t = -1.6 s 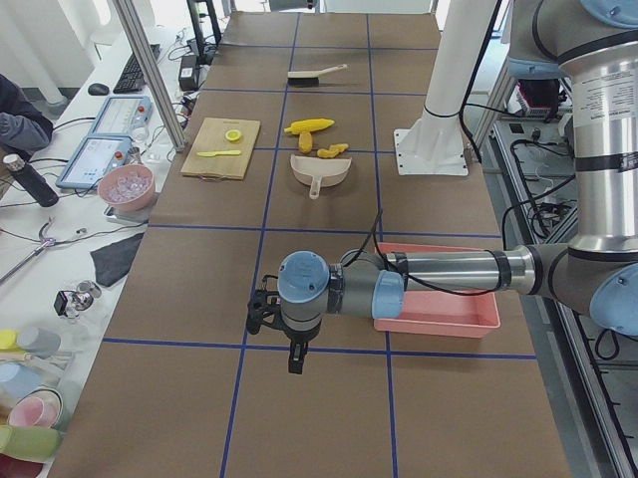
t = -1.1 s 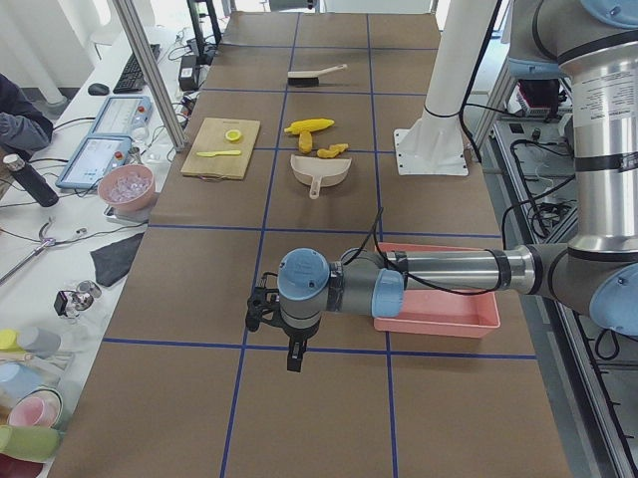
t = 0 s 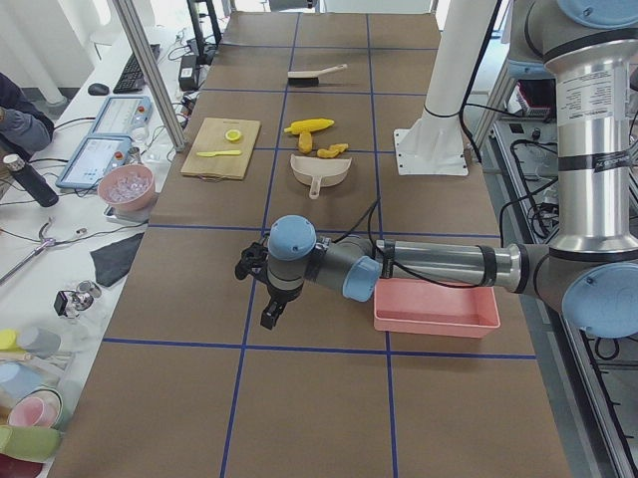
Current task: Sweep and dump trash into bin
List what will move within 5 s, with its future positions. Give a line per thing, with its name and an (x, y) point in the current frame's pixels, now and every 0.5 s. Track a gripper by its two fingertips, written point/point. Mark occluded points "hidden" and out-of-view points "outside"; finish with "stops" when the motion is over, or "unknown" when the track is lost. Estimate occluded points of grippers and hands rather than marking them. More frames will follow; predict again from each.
robot's left gripper: (272, 322)/(290, 293) (273, 277)/(296, 255) (278, 254)/(304, 238) (288, 217)/(317, 217) (297, 191)/(324, 197) (296, 185)/(322, 191) (303, 187)/(328, 190) (300, 188)/(324, 192) (300, 190)/(325, 193) (304, 188)/(328, 190) (307, 184)/(331, 187)
robot's right gripper: (313, 8)/outside (310, 7)/outside (311, 29)/(312, 21) (321, 52)/(319, 44) (326, 64)/(323, 55) (327, 73)/(325, 64) (330, 78)/(328, 69) (333, 78)/(331, 69) (334, 77)/(333, 70) stops

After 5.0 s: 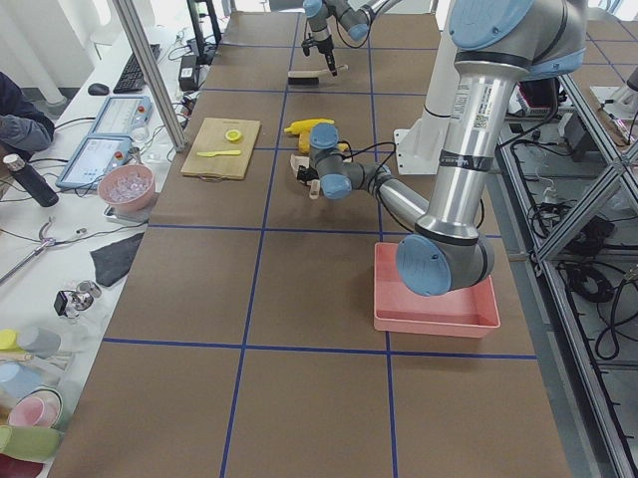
hand brush with black bristles: (313, 75) (311, 71) (306, 76) (304, 83) (309, 94) (312, 105) (312, 115) (315, 121) (319, 128) (323, 135) (327, 141)
yellow corn cob: (310, 125) (310, 125) (310, 125) (310, 125) (310, 125) (310, 125) (310, 126) (313, 133) (315, 141) (317, 149) (320, 155)
toy ginger root: (332, 150) (332, 150) (332, 150) (332, 150) (332, 150) (332, 150) (332, 150) (334, 151) (337, 153) (341, 155) (342, 159)
robot's right gripper: (337, 75)/(336, 72) (336, 71)/(336, 68) (327, 71)/(326, 69) (332, 83)/(331, 80) (337, 94)/(336, 91) (336, 101)/(335, 98) (336, 112)/(335, 109) (338, 117)/(337, 114) (344, 128)/(343, 124) (347, 133)/(346, 130) (352, 141)/(351, 137)

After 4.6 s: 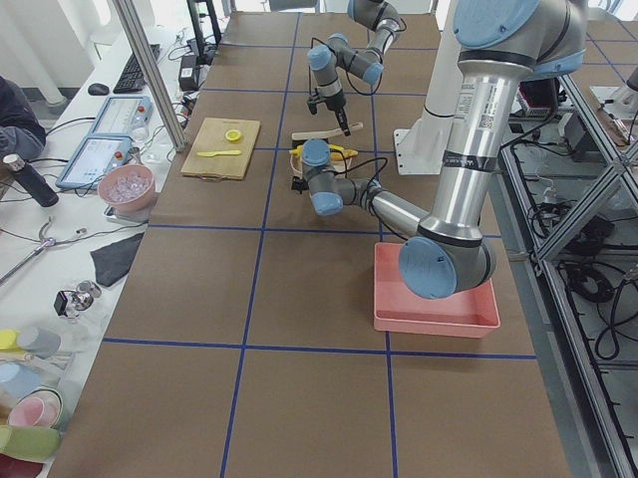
hand brush with black bristles: (324, 136) (329, 143) (330, 145) (330, 147) (331, 147) (330, 142) (330, 136) (319, 107) (311, 90) (307, 76) (307, 65)
yellow corn cob: (318, 150) (321, 157) (321, 159) (321, 162) (321, 163) (321, 163) (321, 163) (321, 163) (318, 162) (312, 162) (308, 169)
toy ginger root: (342, 155) (342, 160) (340, 163) (338, 165) (337, 167) (337, 167) (337, 167) (337, 167) (334, 167) (329, 167) (327, 172)
robot's right gripper: (348, 135)/(347, 131) (353, 142)/(352, 139) (354, 145)/(353, 143) (355, 149)/(354, 147) (355, 151)/(354, 149) (357, 152)/(357, 150) (356, 140)/(357, 139) (347, 111)/(347, 110) (338, 93)/(338, 91) (335, 81)/(335, 79) (330, 59)/(330, 56)

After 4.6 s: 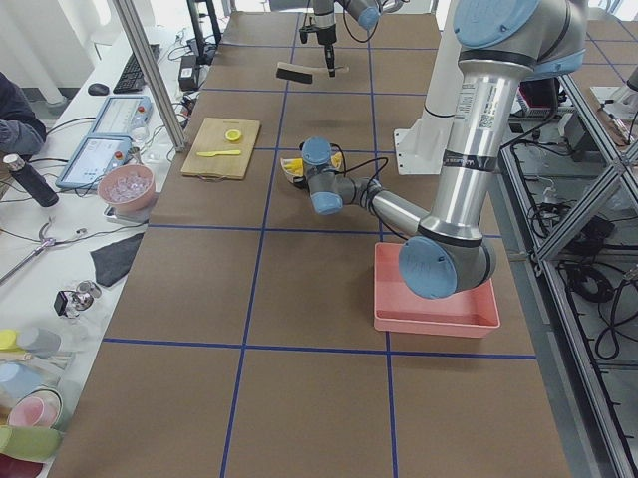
beige dustpan: (312, 171) (310, 181) (309, 190) (312, 205) (320, 225) (332, 244) (376, 256) (421, 267) (462, 277) (479, 282) (493, 285)
hand brush with black bristles: (306, 73) (308, 63) (309, 53) (313, 49) (320, 51) (326, 52) (332, 51) (338, 50) (343, 50) (345, 53) (347, 55)
yellow corn cob: (310, 162) (307, 171) (304, 180) (307, 196) (315, 217) (327, 236) (368, 249) (409, 261) (447, 272) (460, 277) (464, 281)
golden toy potato: (303, 171) (306, 181) (308, 190) (314, 208) (324, 233) (337, 256) (381, 270) (425, 283) (465, 295) (479, 301) (482, 305)
toy ginger root: (328, 166) (326, 174) (325, 182) (330, 196) (341, 215) (356, 233) (397, 245) (439, 256) (477, 267) (491, 273) (496, 279)
robot's left gripper: (310, 190)/(318, 190) (309, 189)/(318, 189) (318, 203)/(327, 201) (332, 226)/(341, 223) (342, 248)/(351, 243) (369, 281)/(377, 273) (426, 304)/(433, 294) (476, 310)/(483, 299) (515, 313)/(522, 302) (536, 315)/(543, 304) (546, 320)/(554, 309)
robot's right gripper: (334, 76)/(333, 74) (330, 56)/(330, 53) (333, 50)/(332, 47) (342, 49)/(342, 46) (348, 50)/(348, 47) (350, 51)/(349, 49) (355, 50)/(354, 48) (363, 48)/(363, 46) (367, 48)/(366, 46) (369, 51)/(369, 49) (370, 52)/(370, 50)

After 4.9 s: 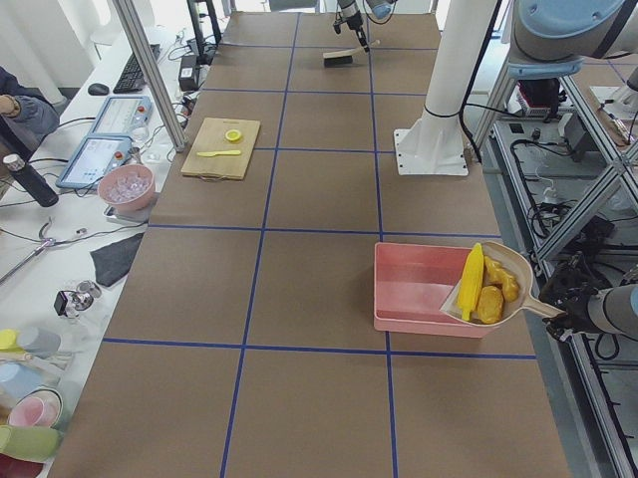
beige dustpan: (492, 286) (493, 281) (494, 277) (481, 271) (436, 260) (391, 247) (355, 218) (326, 192) (319, 174) stops
yellow corn cob: (471, 281) (440, 283) (410, 286) (388, 288) stops
golden toy potato: (489, 305) (458, 308) (426, 311) (403, 314) stops
toy ginger root: (501, 278) (476, 285) (451, 292) (433, 297) stops
robot's left gripper: (545, 321)/(553, 310) (541, 311)/(548, 299) (548, 311)/(555, 300) (538, 299)/(546, 289) (495, 294)/(504, 286) (419, 282)/(429, 277) (354, 251)/(365, 249) (335, 214)/(345, 214) (316, 191)/(325, 192) (303, 189)/(311, 190) (304, 189)/(313, 190)
robot's right gripper: (370, 52)/(370, 50) (371, 53)/(370, 49) (370, 54)/(370, 49) (369, 53)/(368, 46) (365, 47)/(363, 40) (352, 34)/(351, 26) (338, 17)/(339, 10) (329, 7)/outside stops

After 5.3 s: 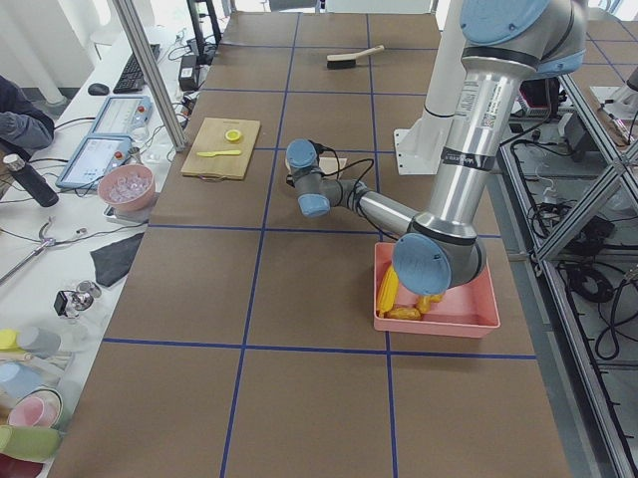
robot's left gripper: (305, 189)/(314, 190) (303, 189)/(318, 191) (295, 186)/(320, 190) (281, 202)/(310, 202) (273, 247)/(298, 232) (279, 305)/(289, 276) (279, 340)/(284, 308) (286, 338)/(286, 304) (283, 325)/(280, 292) (277, 327)/(281, 293) (279, 334)/(282, 300)

